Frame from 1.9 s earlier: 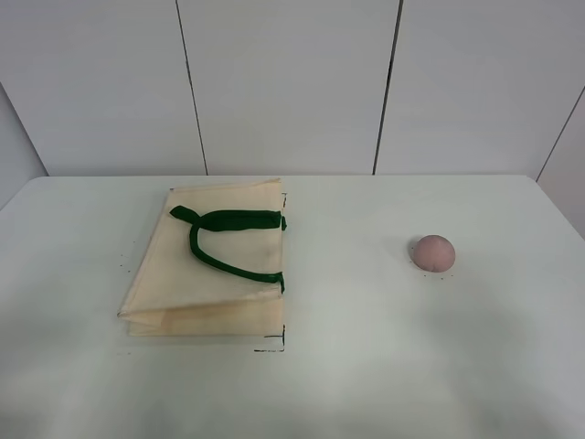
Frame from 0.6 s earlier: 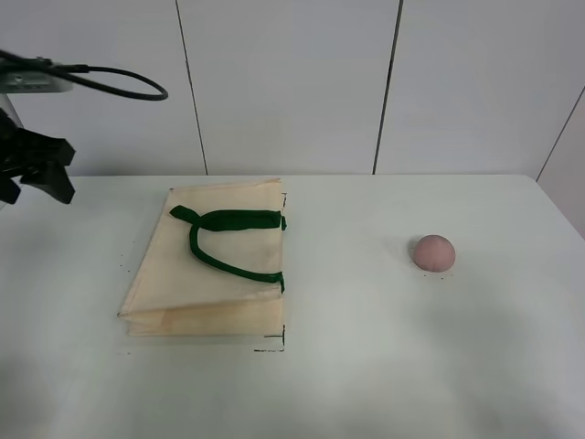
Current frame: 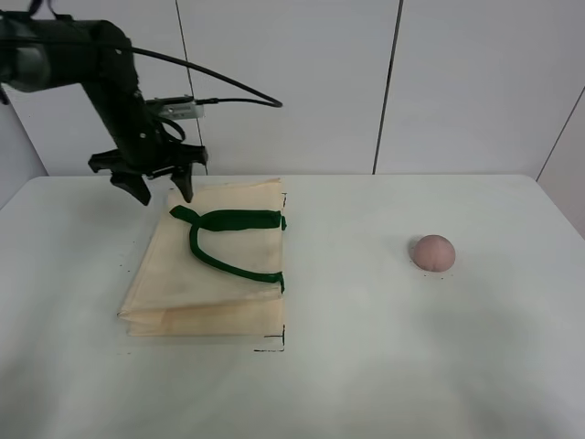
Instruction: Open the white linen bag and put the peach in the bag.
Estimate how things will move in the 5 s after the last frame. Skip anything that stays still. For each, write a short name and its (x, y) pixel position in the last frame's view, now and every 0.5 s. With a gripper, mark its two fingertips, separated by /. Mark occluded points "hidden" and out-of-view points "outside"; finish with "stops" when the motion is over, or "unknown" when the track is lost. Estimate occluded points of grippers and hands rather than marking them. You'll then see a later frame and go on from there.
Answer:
cream linen bag with green handles: (212, 260) (212, 260) (212, 260) (212, 260) (212, 260) (211, 258) (218, 249) (230, 237) (238, 229) stops
left gripper: (146, 205)/(189, 202) (159, 217)/(201, 216) (173, 230)/(214, 229) (183, 248)/(222, 248) (194, 254)/(209, 254) (193, 206)/(198, 206) (187, 153)/(193, 154) (182, 107)/(189, 108) (178, 75)/(186, 77) stops
right gripper: outside outside outside outside outside outside outside outside (460, 218)/(528, 213) (420, 251)/(474, 245) (430, 256)/(451, 250)

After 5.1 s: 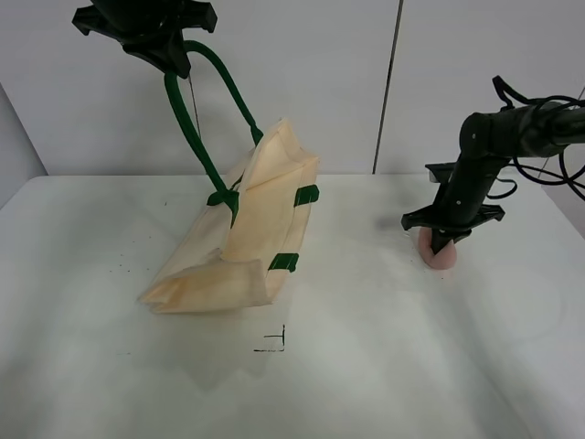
pink peach: (437, 248) (376, 152) (299, 152) (254, 207) (235, 229) (224, 233) stops
left gripper: (178, 75)/(186, 77) (171, 64)/(178, 66) (168, 58)/(174, 60) (167, 58)/(174, 59) (168, 58)/(174, 59) (169, 58)/(175, 60) (169, 59)/(175, 60) (169, 59)/(175, 60) (169, 59)/(176, 60) (170, 59)/(176, 60) (171, 66)/(179, 68)
right gripper: (435, 253)/(445, 247) (372, 161)/(382, 154) (296, 162)/(305, 155) (242, 200)/(273, 192) (270, 199)/(320, 190) (358, 185)/(410, 178) (419, 174)/(476, 172) (478, 204)/(544, 202) (561, 300)/(583, 298) outside outside

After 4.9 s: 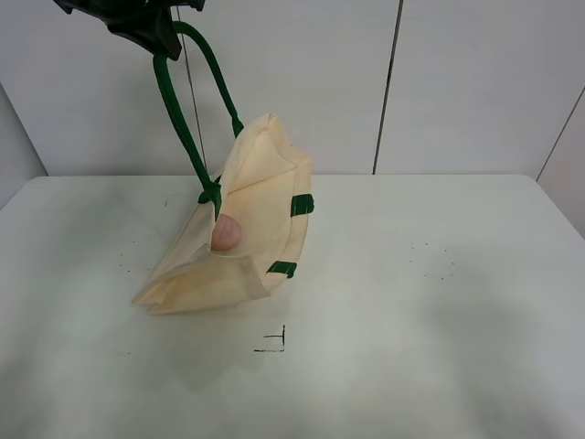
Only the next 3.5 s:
cream linen bag with green handles: (234, 227) (236, 237) (238, 247) (239, 257) stops
left gripper: (170, 59)/(176, 60) (174, 104)/(191, 107) (178, 150)/(206, 154) (182, 196)/(222, 200) (127, 206)/(172, 208) (69, 214)/(120, 213) outside outside

